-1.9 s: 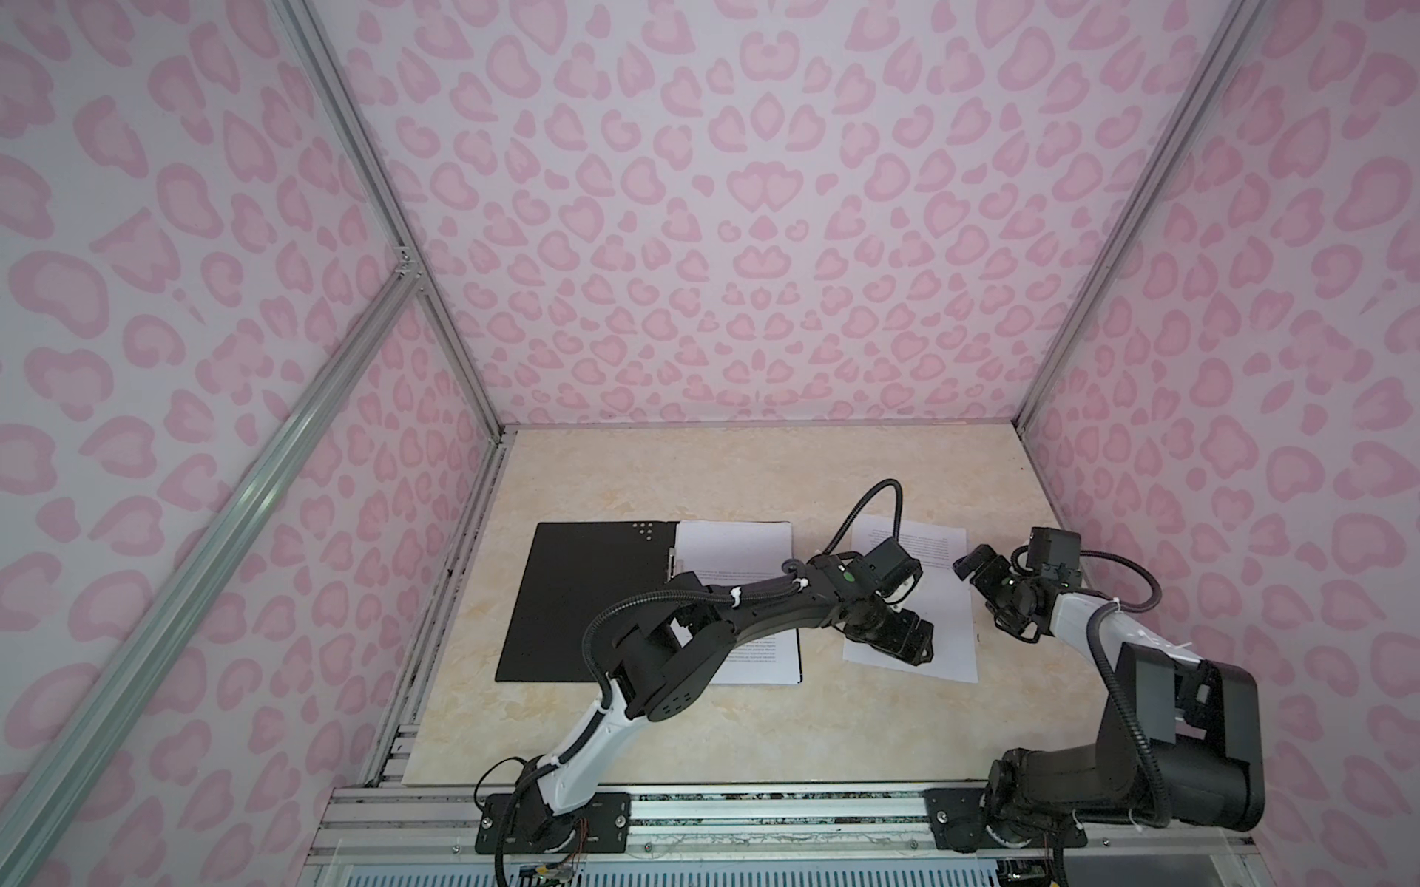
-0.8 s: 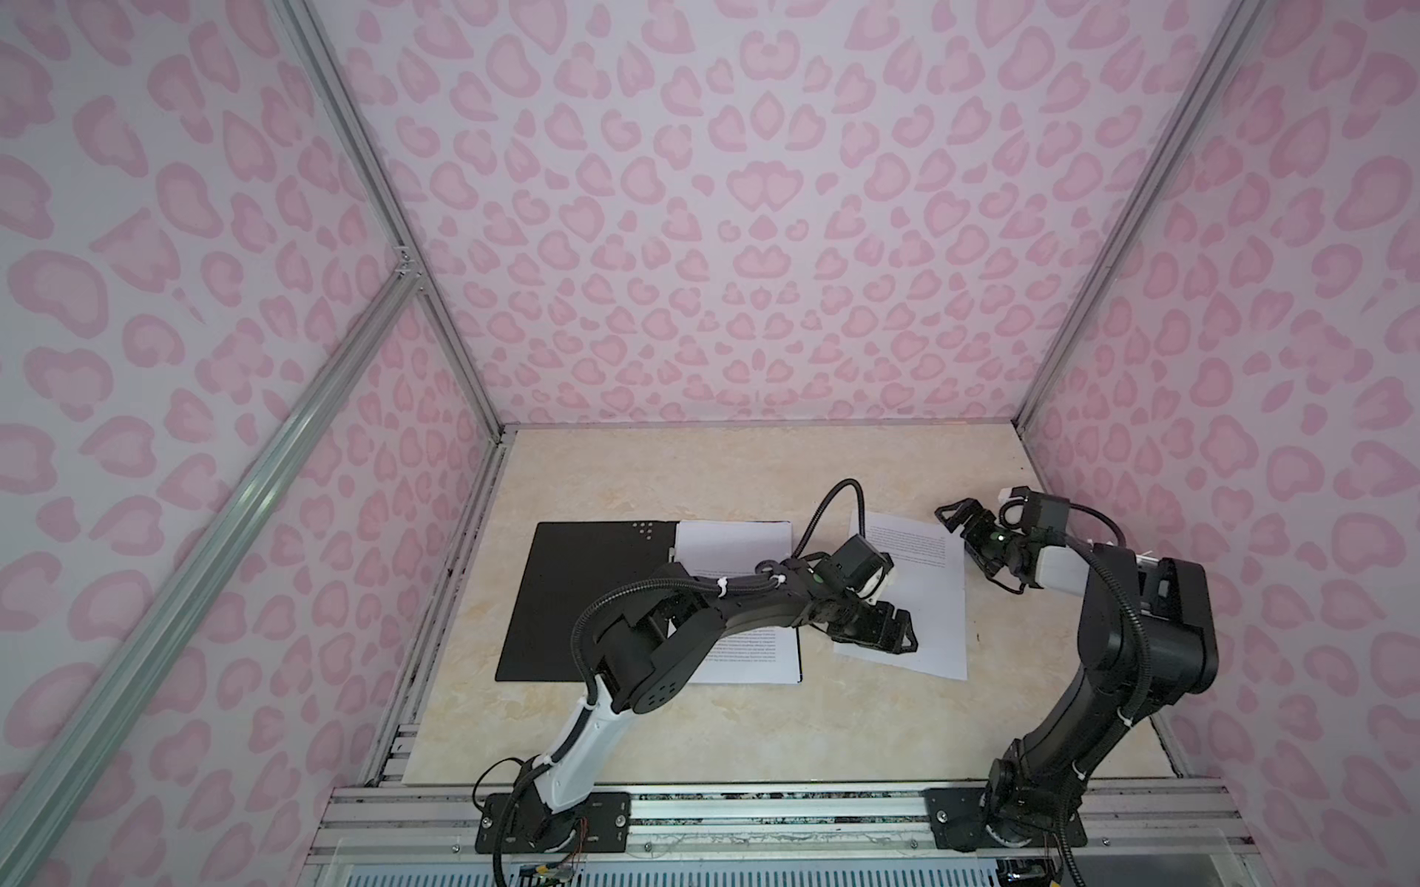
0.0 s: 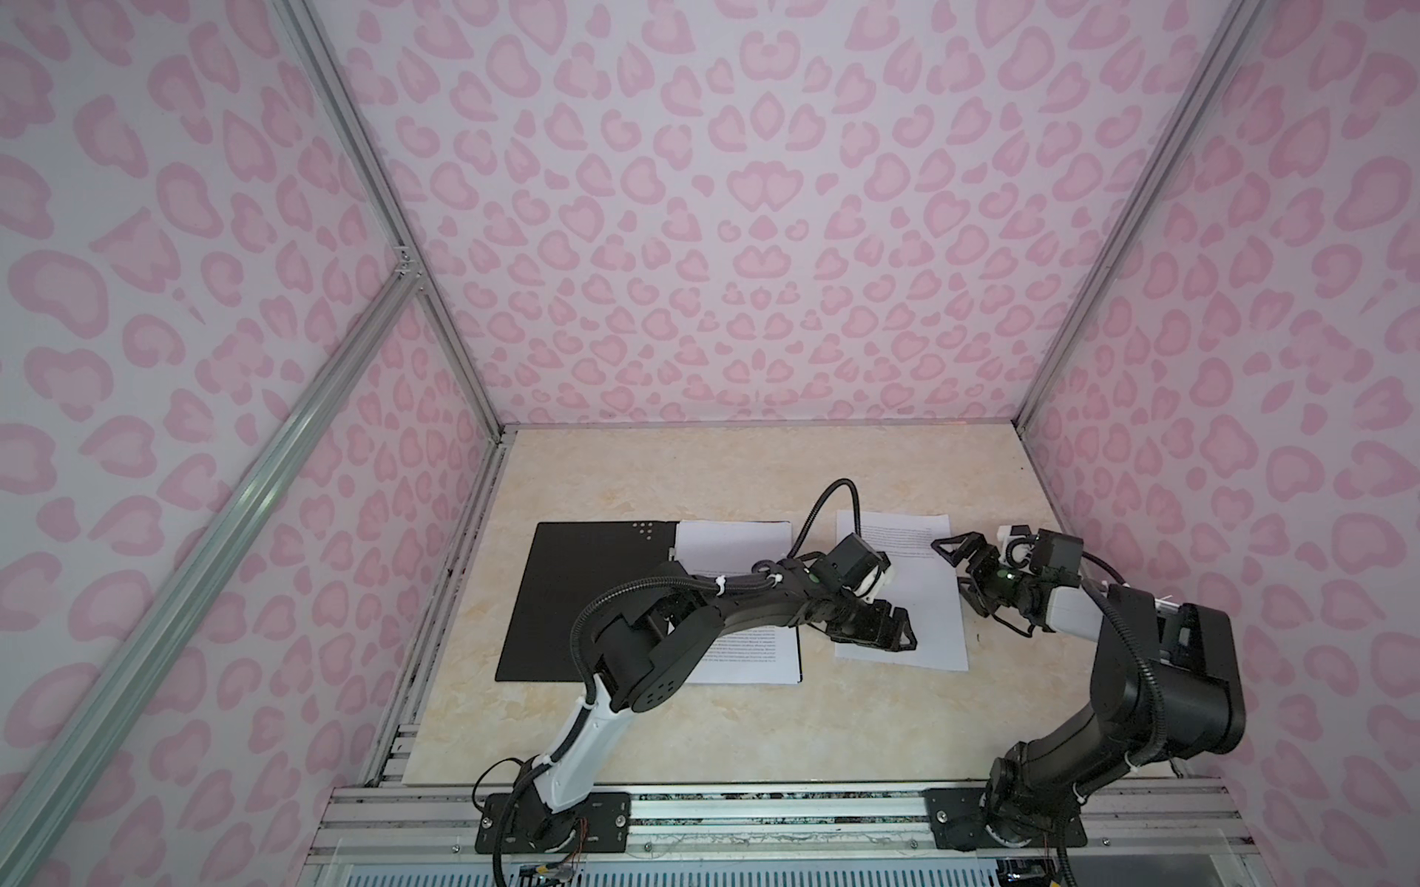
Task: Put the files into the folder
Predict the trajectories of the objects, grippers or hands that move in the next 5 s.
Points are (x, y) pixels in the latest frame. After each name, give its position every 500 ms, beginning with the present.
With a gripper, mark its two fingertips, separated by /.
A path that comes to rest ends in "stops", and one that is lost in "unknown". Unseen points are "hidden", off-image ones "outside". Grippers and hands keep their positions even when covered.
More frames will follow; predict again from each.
white printed paper sheet: (899, 590) (896, 588) (892, 586) (892, 585) (891, 585) (890, 583) (906, 574) (914, 542) (852, 533) (785, 563) (751, 593)
robot's left gripper: (870, 641)/(910, 648) (870, 641)/(910, 647) (869, 641)/(909, 646) (869, 641)/(909, 646) (869, 642)/(909, 647) (871, 640)/(911, 644) (913, 582)/(956, 588) (838, 573)/(885, 589) (675, 600)/(733, 619) (611, 615)/(674, 617) (618, 620)/(680, 620)
robot's right gripper: (934, 545)/(953, 581) (933, 551)/(947, 581) (927, 556)/(939, 580) (929, 567)/(939, 580) (933, 574)/(938, 579) (935, 577)/(936, 577) (949, 551)/(950, 552) (932, 519)/(933, 520) (851, 493)/(852, 493) (808, 505)/(809, 506) (798, 569)/(799, 570)

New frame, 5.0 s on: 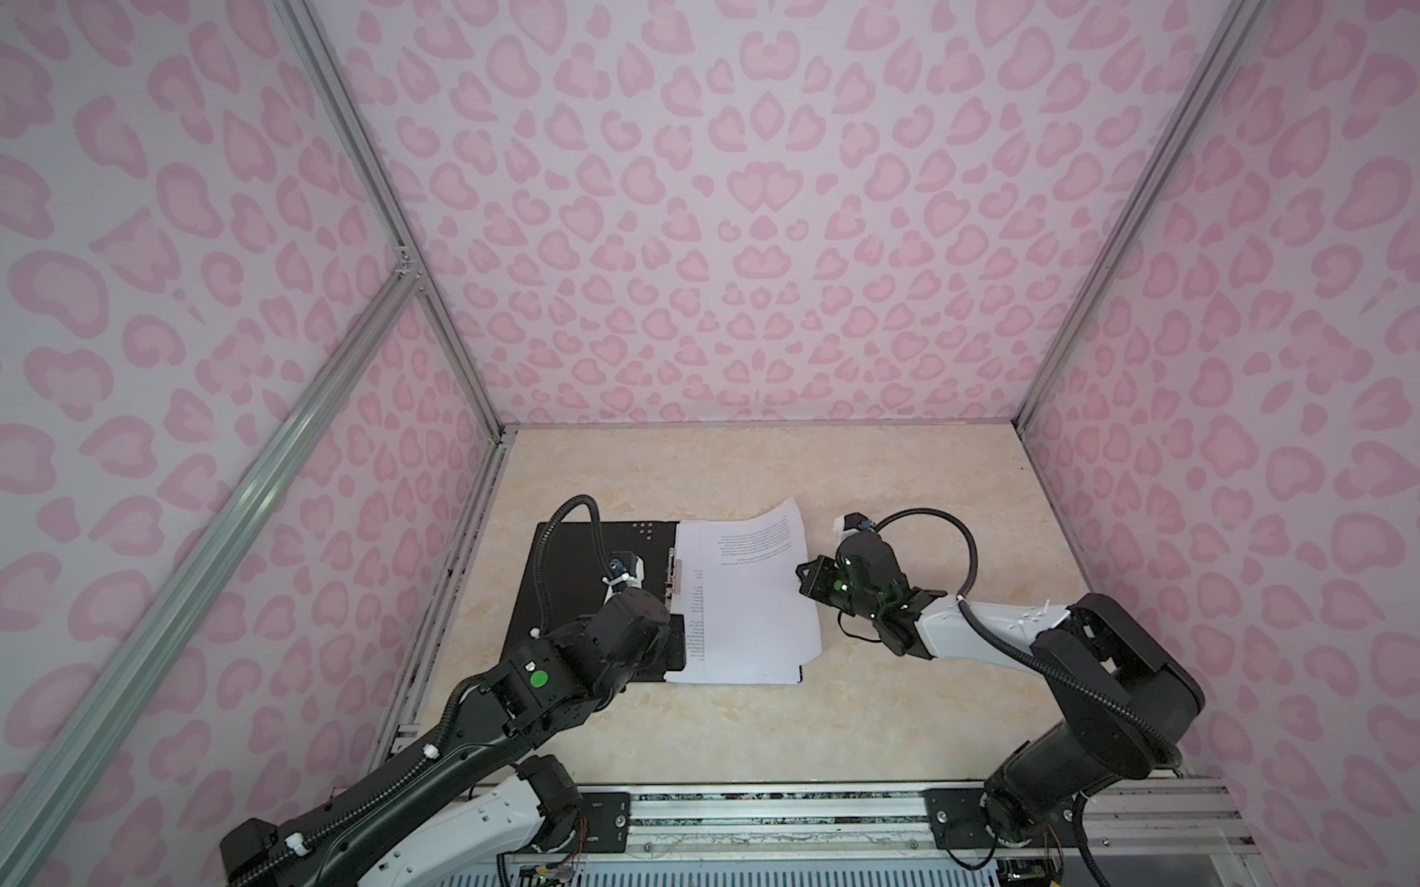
white printed paper sheet: (750, 594) (737, 598) (731, 599) (731, 599) (733, 600) (734, 601) (734, 601) (759, 614) (773, 618) (788, 610) (828, 610)
red folder with black interior: (657, 601) (657, 601) (657, 601) (657, 601) (657, 601) (657, 601) (657, 601) (684, 609) (698, 607) (712, 606) (748, 614)
robot's left gripper: (619, 621)/(680, 620) (626, 625)/(687, 625) (627, 627)/(688, 627) (633, 625)/(693, 621) (619, 602)/(662, 580) (645, 580)/(646, 579) (662, 578)/(663, 578) (693, 587)/(694, 586) (705, 584)/(706, 583) (722, 577)/(722, 576) (752, 585)/(753, 585)
robot's right gripper: (797, 568)/(799, 569) (773, 576)/(775, 577) (769, 578)/(770, 578) (764, 572)/(786, 586) (783, 562)/(820, 581) (807, 560)/(848, 579) (815, 562)/(854, 580) (817, 557)/(856, 578) (802, 547)/(838, 569) (815, 530)/(847, 556) (847, 518)/(876, 547)

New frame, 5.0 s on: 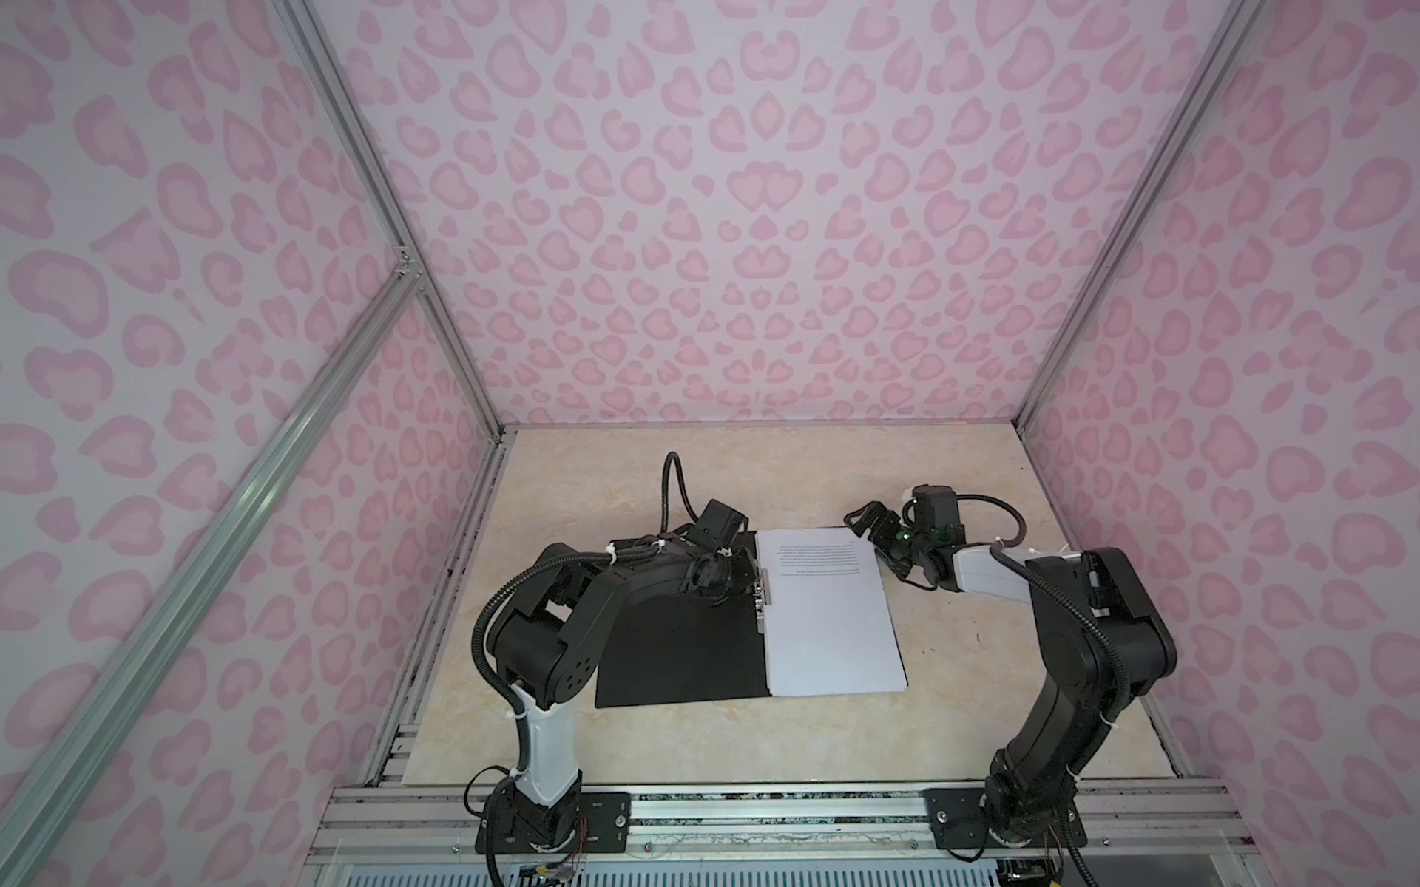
robot's left gripper: (752, 585)/(753, 585) (746, 564)/(749, 562) (694, 604)/(700, 601) (688, 628)/(694, 625) stops
robot's right gripper: (847, 518)/(876, 547) (829, 504)/(864, 525) (738, 542)/(776, 546) (723, 557)/(759, 560) (719, 562)/(755, 564) (715, 558)/(747, 562) (714, 559)/(745, 561) (752, 562)/(775, 566) (772, 571)/(782, 582) (756, 581)/(759, 585) (760, 580)/(769, 591)

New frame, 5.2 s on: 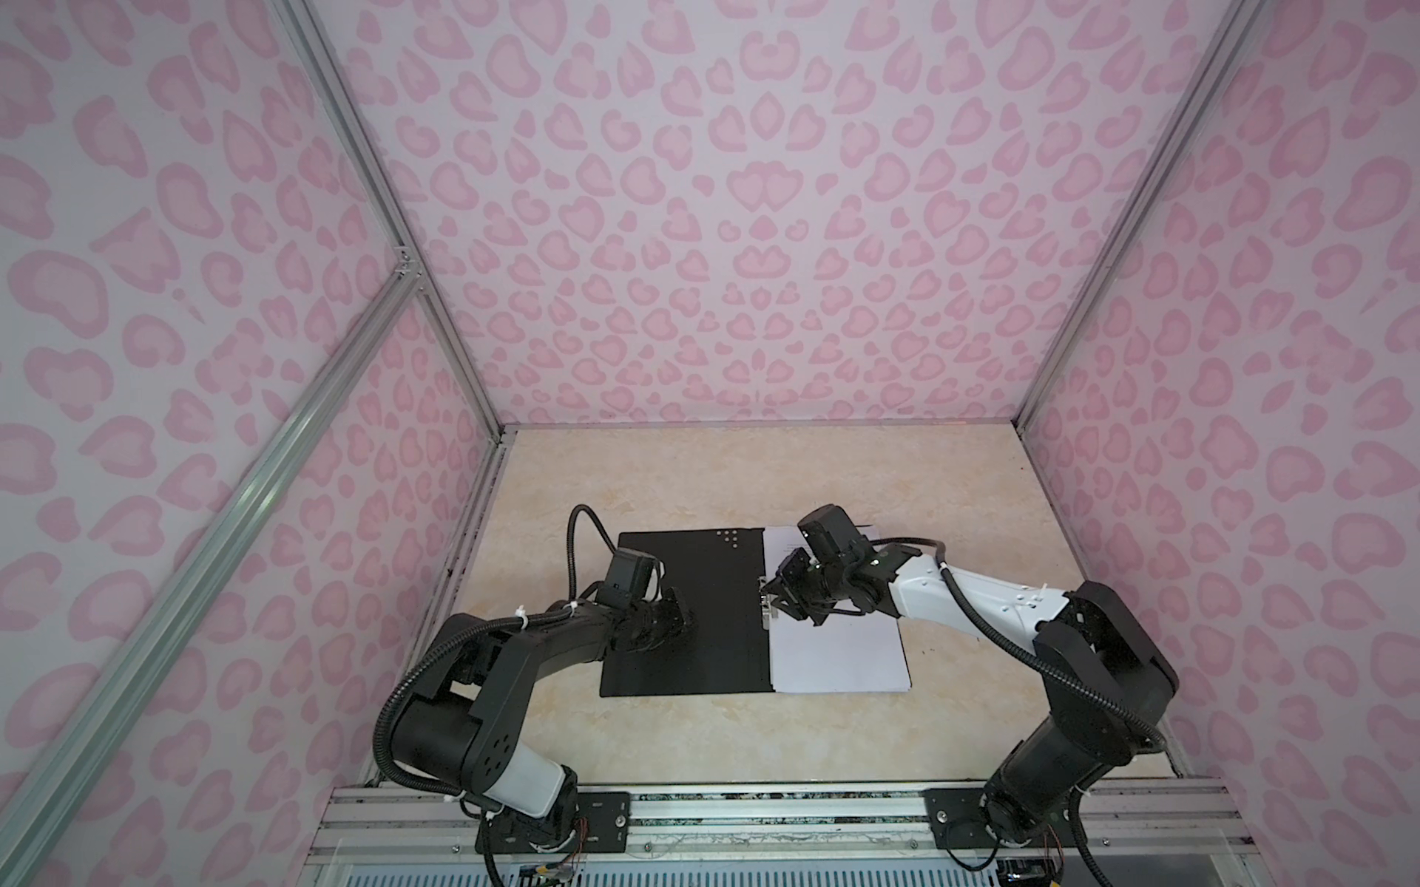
robot's right gripper: (762, 589)/(771, 601) (757, 583)/(766, 596) (759, 589)/(764, 596) (763, 598)/(765, 601) (769, 608)/(770, 609) (772, 619)/(772, 620) (768, 628)/(769, 629) (758, 617)/(759, 618) (749, 612)/(750, 614) (742, 611)/(748, 618) (745, 596)/(761, 616)

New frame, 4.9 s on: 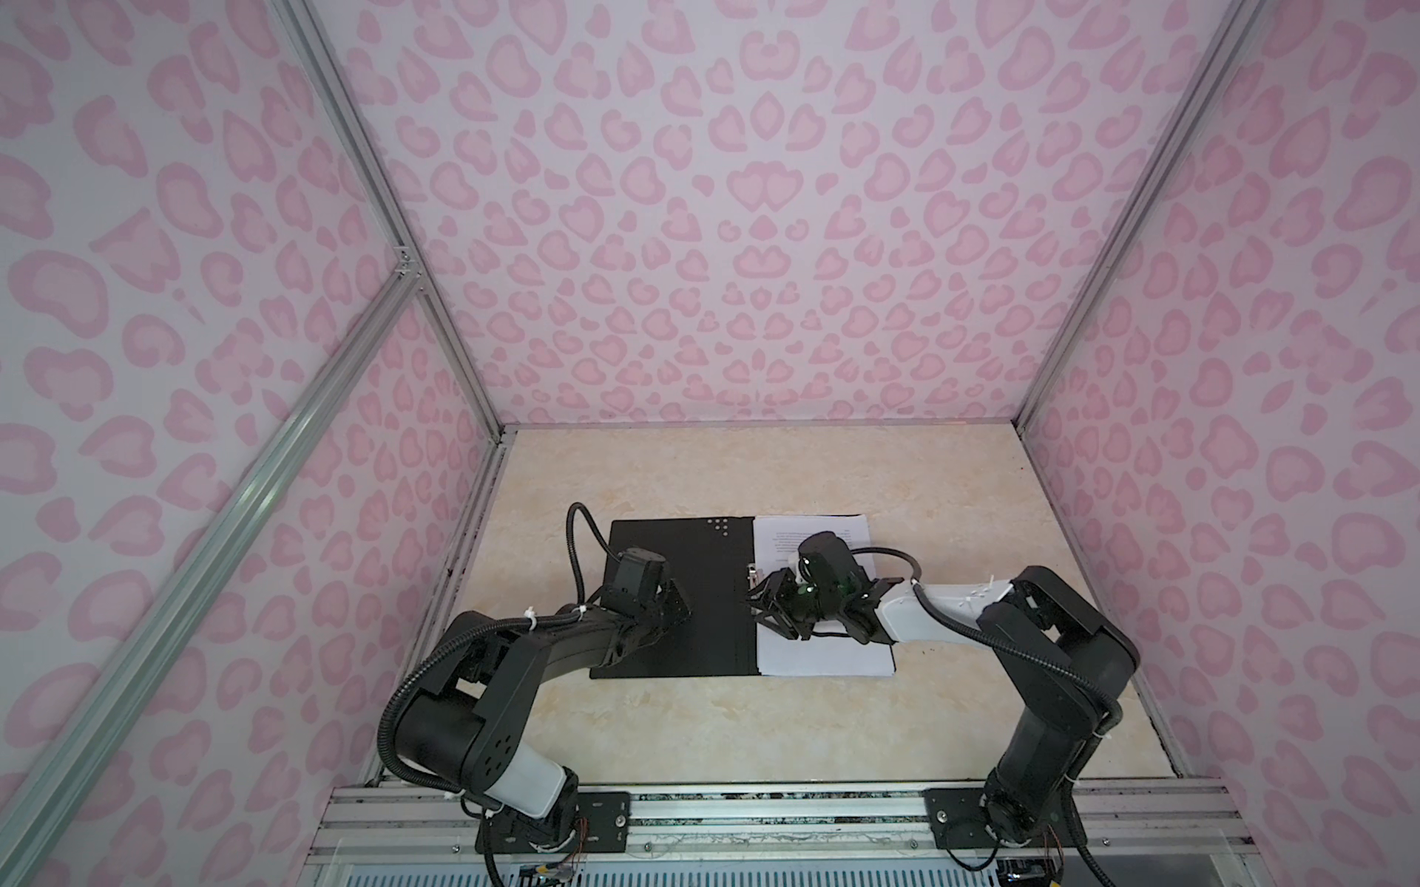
white printed paper sheet: (821, 594) (821, 594) (821, 594) (821, 594) (818, 593) (815, 586) (802, 587) (789, 588) hidden hidden hidden
red folder with black interior: (741, 597) (741, 597) (741, 597) (741, 597) (739, 595) (739, 587) (760, 580) (780, 573) (787, 582) stops
robot's left gripper: (686, 612)/(690, 609) (674, 577)/(713, 559) (569, 599)/(611, 566) (577, 611)/(616, 577) (598, 599)/(636, 569) (599, 575)/(635, 543) (678, 531)/(711, 510) (781, 550)/(820, 537) (724, 510)/(770, 500) (514, 592)/(569, 560) (489, 598)/(544, 566)
robot's right gripper: (740, 599)/(755, 617) (799, 546)/(829, 573) (871, 556)/(907, 584) (860, 561)/(889, 586) (850, 555)/(875, 578) (845, 548)/(870, 569) (829, 552)/(852, 574) (882, 524)/(906, 555) (924, 510)/(962, 540) (968, 579)/(1024, 599) (941, 545)/(997, 554)

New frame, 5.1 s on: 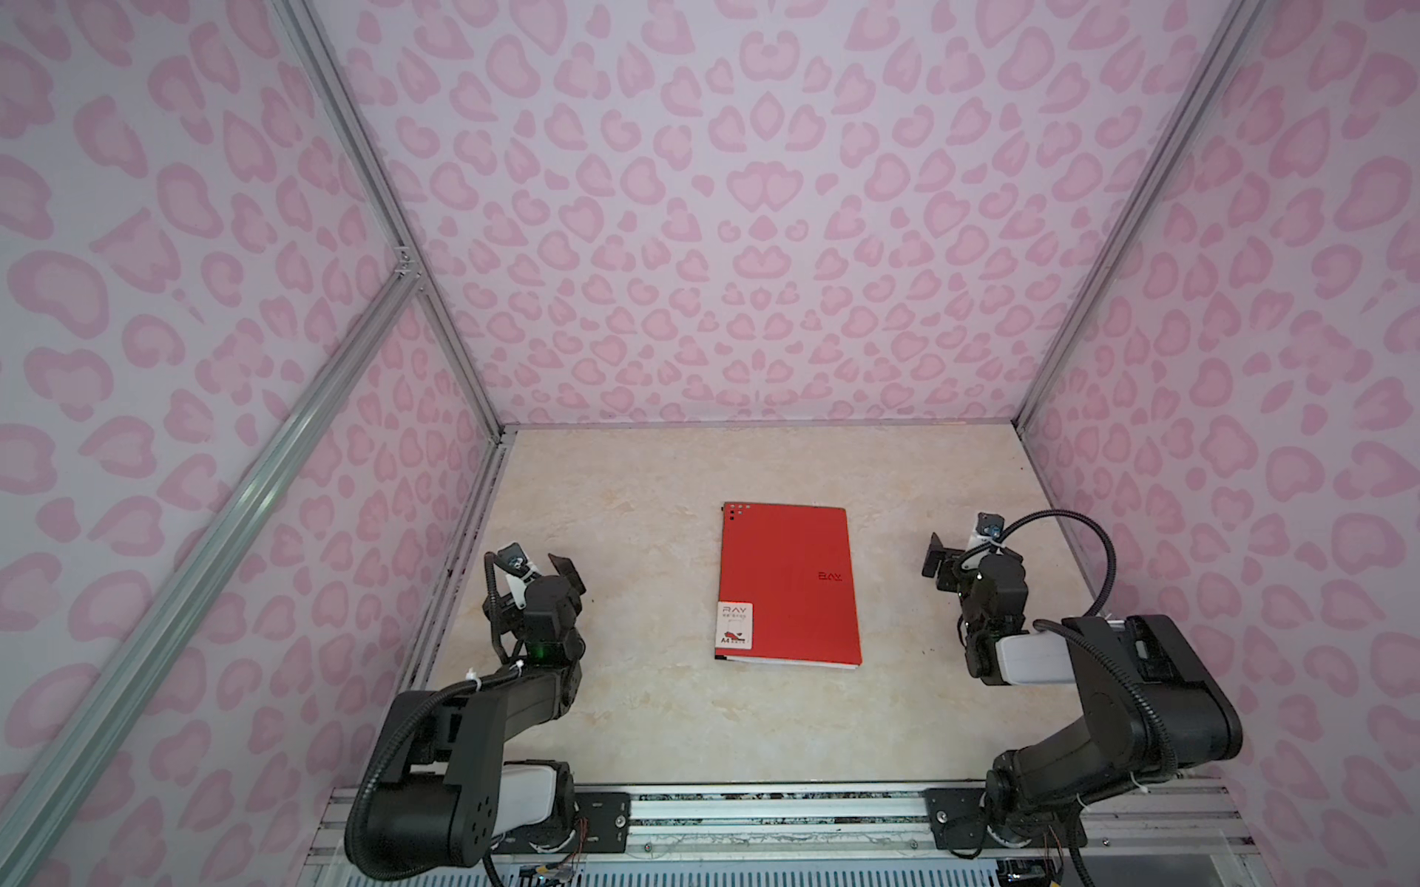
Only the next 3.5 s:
robot's left gripper: (497, 583)/(550, 555) (521, 558)/(577, 541) stops

